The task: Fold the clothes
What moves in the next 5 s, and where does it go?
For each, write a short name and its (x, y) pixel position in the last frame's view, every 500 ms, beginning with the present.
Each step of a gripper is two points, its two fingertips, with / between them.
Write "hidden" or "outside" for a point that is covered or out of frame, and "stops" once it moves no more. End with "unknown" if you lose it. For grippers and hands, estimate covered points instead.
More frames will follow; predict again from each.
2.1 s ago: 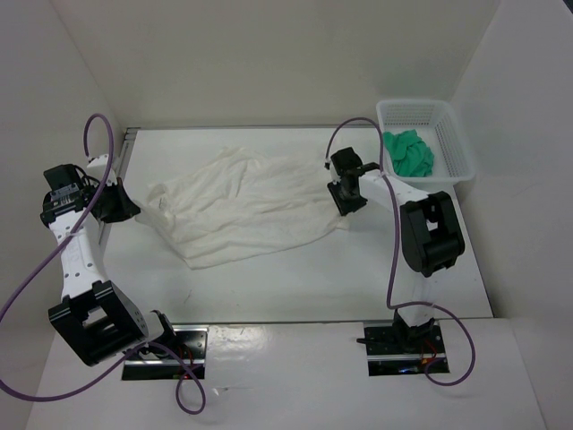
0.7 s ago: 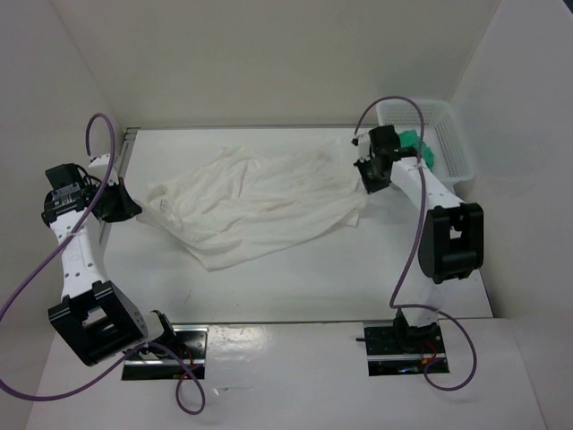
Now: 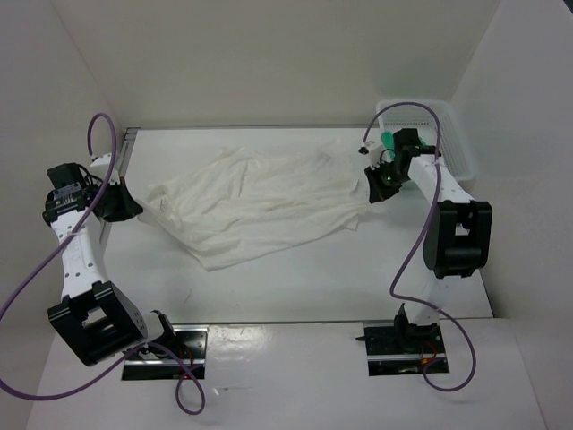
robot's right gripper: (369, 201)/(369, 201) (377, 203)/(393, 193) (351, 232)/(363, 210) (340, 241)/(347, 217) (338, 229)/(340, 225) (310, 240)/(310, 240) (322, 208)/(322, 208) (328, 187)/(341, 170) (322, 201)/(327, 192) (320, 217)/(325, 208) (321, 223)/(322, 220)

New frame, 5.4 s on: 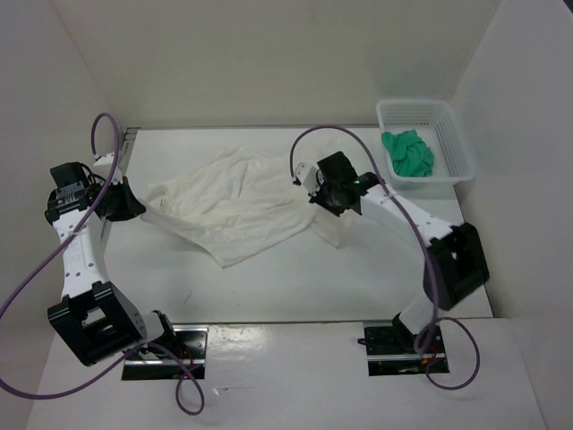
white t-shirt: (256, 200) (259, 204) (263, 211) (263, 211) (263, 211) (263, 211) (261, 212) (260, 213) (259, 202) (259, 195) (259, 195)
robot's right gripper: (331, 205)/(331, 205) (362, 208)/(370, 195) (344, 221)/(358, 196) (334, 252)/(340, 225) (334, 261)/(339, 235) (330, 250)/(334, 229) (326, 255)/(326, 255) (319, 227)/(319, 227) (337, 196)/(348, 176) (329, 211)/(345, 196) (337, 218)/(346, 213)

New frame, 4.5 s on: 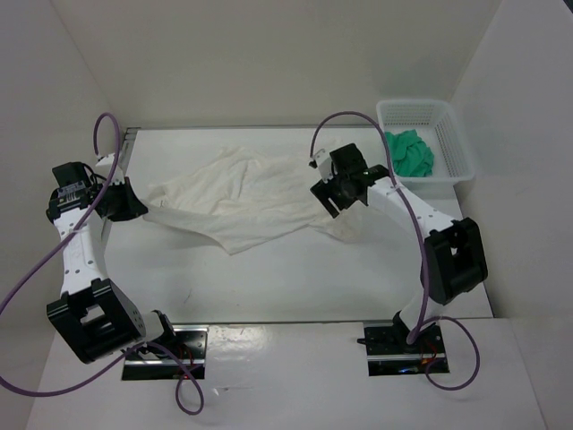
robot's right gripper: (329, 211)/(345, 196) (337, 218)/(346, 213) (339, 224)/(342, 223) (359, 225)/(359, 225) (389, 234)/(390, 233) (379, 227)/(388, 220) (371, 230)/(379, 222) (359, 241)/(368, 230) (368, 241)/(376, 230) (371, 240)/(377, 234) (371, 235)/(377, 229)

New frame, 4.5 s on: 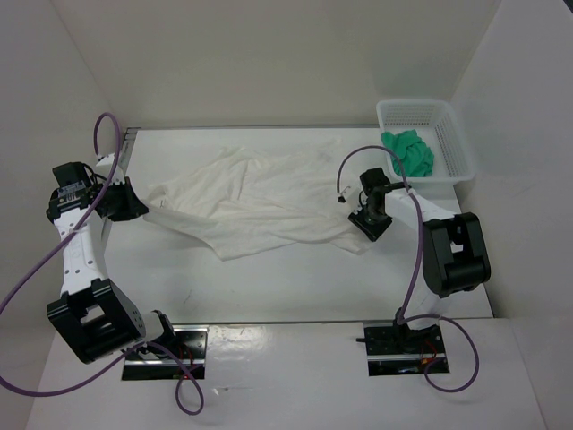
white t-shirt: (265, 201) (265, 201) (265, 201) (265, 201) (265, 201) (265, 201) (265, 201) (265, 201) (265, 201) (264, 188) (273, 190)
robot's left gripper: (147, 209)/(147, 209) (147, 209)/(147, 209) (148, 209)/(148, 209) (148, 209)/(148, 209) (148, 209)/(148, 209) (148, 209)/(148, 209) (148, 209)/(148, 209) (148, 209)/(148, 209) (149, 209)/(149, 209) (143, 183)/(143, 183) (131, 195)/(131, 195)
robot's right gripper: (371, 240)/(377, 234) (371, 236)/(376, 230) (369, 234)/(376, 228) (369, 232)/(375, 227) (369, 234)/(376, 228) (370, 239)/(376, 232) (371, 245)/(378, 238) (371, 244)/(375, 240) (375, 237)/(375, 237) (404, 139)/(404, 139) (405, 136)/(405, 136)

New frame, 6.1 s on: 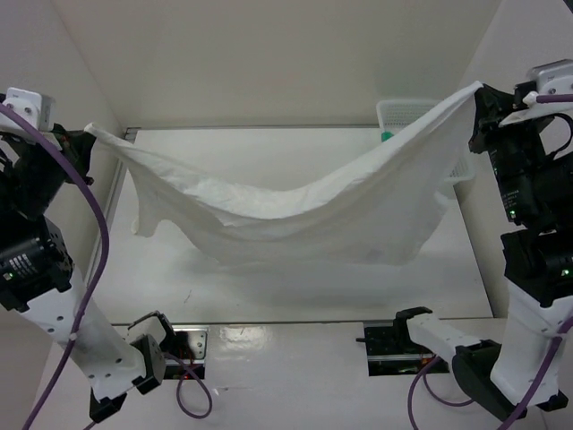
white t-shirt: (299, 208) (281, 180) (281, 141) (280, 179) (294, 230) (286, 198) (271, 145) (267, 149) (263, 178) (260, 208) (261, 219)
robot's left gripper: (93, 127)/(93, 127) (96, 105)/(96, 105) (118, 97)/(118, 97) (119, 121)/(119, 121) (121, 123)/(121, 123) (122, 96)/(122, 96) (134, 82)/(134, 82) (121, 94)/(121, 94) (157, 220)/(157, 220) (137, 250)/(137, 250) (114, 278)/(114, 278)
robot's right gripper: (476, 80)/(476, 80) (411, 45)/(411, 45) (431, 28)/(431, 28) (462, 78)/(462, 78) (469, 84)/(469, 84) (413, 43)/(413, 43) (401, 36)/(401, 36) (402, 47)/(402, 47) (352, 217)/(352, 217) (373, 243)/(373, 243) (373, 273)/(375, 256)

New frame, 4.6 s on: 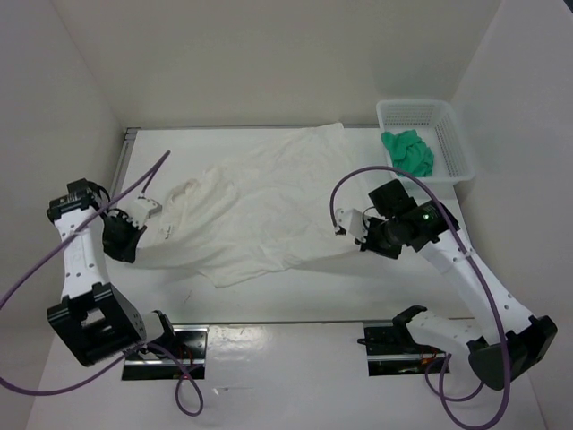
white t-shirt: (260, 213) (261, 221) (263, 229) stops
robot's left gripper: (133, 259)/(133, 259) (111, 279)/(111, 279) (89, 217)/(115, 243) (163, 208)/(178, 212) (168, 203)/(175, 202) (159, 202)/(170, 202) (158, 210)/(169, 209) (167, 210)/(167, 210) (153, 213)/(164, 211) (150, 213)/(170, 211) (165, 212)/(170, 212)
robot's right gripper: (378, 250)/(378, 250) (372, 280)/(373, 251) (346, 238)/(358, 207) (314, 204)/(334, 185) (309, 200)/(329, 181) stops

